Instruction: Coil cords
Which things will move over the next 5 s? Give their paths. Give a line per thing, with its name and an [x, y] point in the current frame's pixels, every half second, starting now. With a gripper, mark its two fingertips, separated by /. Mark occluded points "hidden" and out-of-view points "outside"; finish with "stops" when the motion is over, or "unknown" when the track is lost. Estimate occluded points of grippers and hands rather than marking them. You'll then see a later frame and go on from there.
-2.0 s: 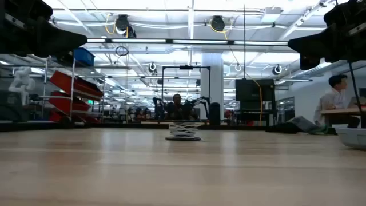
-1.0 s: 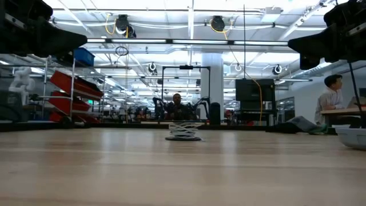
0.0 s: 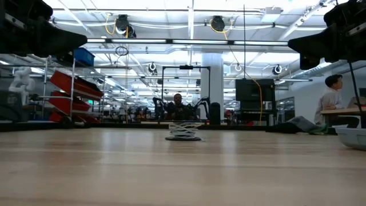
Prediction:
left gripper: [87, 38]/[86, 41] [87, 38]/[86, 41] [87, 38]/[86, 41] [87, 38]/[86, 41] [87, 38]/[86, 41] [87, 38]/[86, 41] [87, 37]/[87, 40] [87, 26]/[87, 30] [91, 5]/[91, 8] [120, 1]/[120, 2] [147, 18]/[146, 22]

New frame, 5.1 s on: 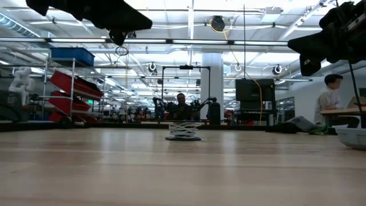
left gripper: [152, 22]/[151, 27] [158, 36]/[157, 45] [164, 59]/[162, 69] [169, 83]/[167, 92] [173, 101]/[168, 112] [175, 110]/[166, 121] [179, 116]/[166, 127] [180, 117]/[169, 131] [181, 115]/[171, 128] [180, 116]/[173, 128] [181, 116]/[174, 127]
right gripper: [288, 42]/[288, 46] [287, 43]/[285, 49] [282, 40]/[280, 46] [278, 36]/[275, 43] [274, 35]/[271, 44] [273, 37]/[269, 48] stops

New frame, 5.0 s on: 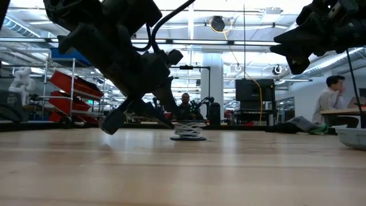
black spool: [189, 131] [197, 126] [199, 121] [202, 118] [206, 106] [209, 90] [212, 75] stops
white cord: [189, 130] [197, 124] [200, 119] [204, 114] [207, 104] [210, 88] [213, 74] [214, 73] stops
left gripper: [181, 116]/[174, 128] [185, 113]/[183, 117] [188, 110]/[186, 113] [193, 106]/[190, 110] [195, 94]/[193, 97] [197, 78]/[194, 82] [198, 65]/[195, 69] stops
right gripper: [273, 39]/[270, 49] [273, 39]/[270, 49] [272, 38]/[269, 49] [257, 55]/[253, 63] [230, 62]/[227, 68] [229, 58]/[229, 63] [230, 55]/[231, 59] [227, 62]/[230, 68] stops

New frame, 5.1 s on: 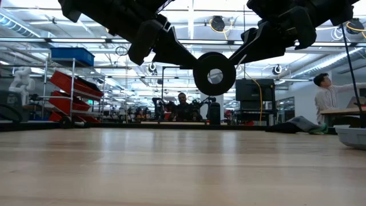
black spool: [214, 74] [215, 74] [215, 73] [213, 66] [209, 56] [206, 49] [205, 46] [204, 47] [204, 49] [204, 50] [206, 44]
white cord: [216, 73] [217, 73] [217, 72] [215, 66] [210, 56] [208, 49] [207, 47] [206, 49] [206, 50] [206, 51] [207, 46]
left gripper: [200, 63]/[197, 69] [201, 62]/[198, 67] [201, 60]/[198, 66] [196, 41]/[193, 46] [188, 14]/[186, 18] [195, 0]/[194, 5] [215, 8]/[214, 13] [227, 19]/[226, 27] [225, 30]/[225, 41] [221, 34]/[220, 46] [216, 42]/[215, 48]
right gripper: [227, 61]/[230, 67] [228, 61]/[232, 71] [230, 61]/[233, 72] [229, 59]/[231, 68] [223, 53]/[225, 60] [219, 47]/[221, 54] [217, 44]/[219, 52] [217, 45]/[219, 53] [217, 46]/[220, 54] [217, 47]/[220, 55] [219, 42]/[221, 50]

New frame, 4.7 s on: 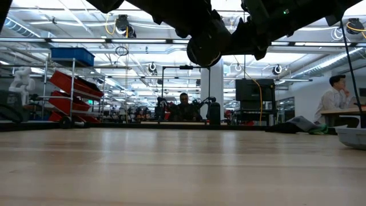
black spool: [204, 49] [206, 41] [217, 40] [218, 43] [219, 45] [221, 48] [225, 45] [226, 30] [216, 13] hidden [215, 2]
white cord: [206, 50] [207, 42] [215, 43] [215, 47] [215, 52] [217, 56] [223, 60] [221, 46] [208, 30] hidden [210, 19]
left gripper: [221, 35]/[220, 45] [213, 46]/[212, 50] [198, 48]/[197, 53] [188, 34]/[186, 39] [178, 21]/[175, 25] [167, 8]/[164, 12] [151, 1]/[148, 7] [131, 0]/[129, 11] [152, 0]/[156, 3] [154, 0]/[157, 1] [155, 0]/[160, 9]
right gripper: [217, 46]/[220, 55] [220, 39]/[222, 46] [230, 37]/[232, 44] [232, 39]/[234, 47] [234, 42]/[235, 49] [236, 43]/[238, 52] [240, 40]/[242, 49] [243, 26]/[244, 35] [231, 11]/[232, 19] [229, 1]/[230, 2] [229, 2]/[230, 11]

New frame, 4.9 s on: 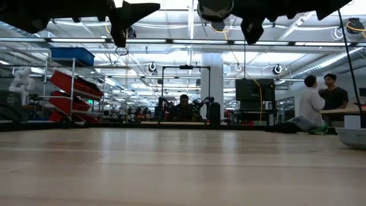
black spool: [216, 2] [212, 1] [210, 2] [209, 4] [208, 4] [208, 4] [209, 5] [211, 10] [211, 22] [204, 37] [201, 43]
white cord: [211, 19] [205, 19] [203, 21] [201, 23] [201, 23] [201, 24] [201, 25] [198, 27] [195, 28] [196, 32] [198, 37]
left gripper: [154, 0]/[160, 6] [157, 0]/[162, 19] [176, 3]/[178, 24] [192, 9]/[190, 30] [198, 21]/[190, 39] [201, 22]/[194, 36] [200, 26]/[197, 34] [186, 20]/[185, 25] [175, 3]/[174, 7] [185, 1]/[183, 1] [193, 0]/[192, 0]
right gripper: [230, 3]/[230, 12] [225, 0]/[226, 7] [224, 2]/[225, 10] [223, 3]/[224, 13] [223, 3]/[224, 13] [223, 3]/[224, 13] [223, 5]/[224, 14] [226, 11]/[226, 20] [226, 22]/[227, 31] [218, 36]/[220, 44] [214, 41]/[217, 49]

